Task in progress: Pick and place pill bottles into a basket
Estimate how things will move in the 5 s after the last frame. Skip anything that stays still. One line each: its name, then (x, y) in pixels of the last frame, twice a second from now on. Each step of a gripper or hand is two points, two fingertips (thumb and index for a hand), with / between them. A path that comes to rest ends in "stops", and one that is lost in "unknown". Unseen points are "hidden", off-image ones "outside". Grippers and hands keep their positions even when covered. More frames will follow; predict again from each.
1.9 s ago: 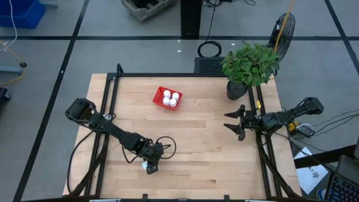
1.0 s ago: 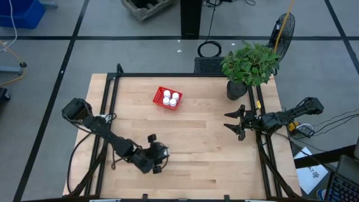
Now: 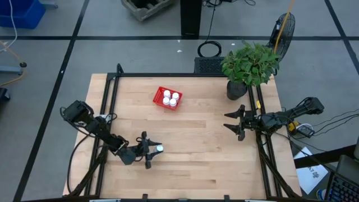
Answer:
white pill bottle: (158, 149) (160, 148) (163, 147) (169, 141) (175, 138) (177, 136) (177, 136) (179, 137) (181, 138) stops
robot's left gripper: (163, 145)/(164, 151) (163, 145)/(164, 152) (167, 142)/(168, 149) (172, 134)/(172, 141) (179, 130)/(178, 137) (180, 131)/(180, 138) (181, 130)/(180, 138) (181, 131)/(180, 139) (182, 133)/(182, 141) (184, 133)/(184, 145) (183, 135)/(184, 143)
robot's right gripper: (224, 125)/(224, 116) (224, 125)/(225, 116) (229, 129)/(226, 119) (225, 131)/(222, 123) (199, 137)/(198, 127) (181, 142)/(181, 129) (175, 144)/(175, 131) (175, 141)/(175, 134) (180, 142)/(180, 136) (183, 144)/(183, 139) (182, 146)/(182, 140)

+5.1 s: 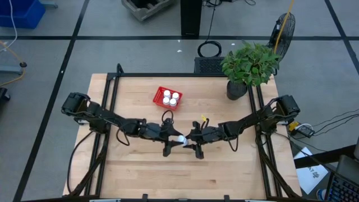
white pill bottle: (182, 140) (181, 138) (173, 131) (167, 114) (162, 98) (160, 97) (159, 98) stops
robot's left gripper: (183, 135)/(184, 143) (183, 135)/(183, 141) (174, 125)/(176, 130) (164, 103)/(167, 108) (158, 90)/(162, 94) (160, 92)/(164, 96) (159, 95)/(162, 98) (158, 96)/(163, 99) (160, 99)/(161, 101) (154, 118)/(154, 118) (143, 127)/(143, 127)
robot's right gripper: (182, 146)/(182, 140) (182, 143)/(182, 136) (184, 145)/(184, 133) (185, 146)/(185, 134) (185, 146)/(185, 134) (185, 146)/(185, 134) (185, 146)/(186, 134) (185, 146)/(186, 134) (190, 140)/(190, 135) (204, 130)/(204, 130) (223, 125)/(223, 125)

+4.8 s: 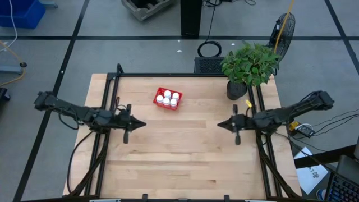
human hand: outside outside outside outside outside outside outside outside (209, 9)/(212, 12) (159, 21)/(163, 25) (78, 25)/(82, 29)
robot's left gripper: (147, 124)/(147, 124) (140, 122)/(140, 122) (137, 120)/(137, 120) stops
robot's right gripper: (217, 124)/(217, 124) (229, 120)/(229, 120) (228, 121)/(228, 121) stops

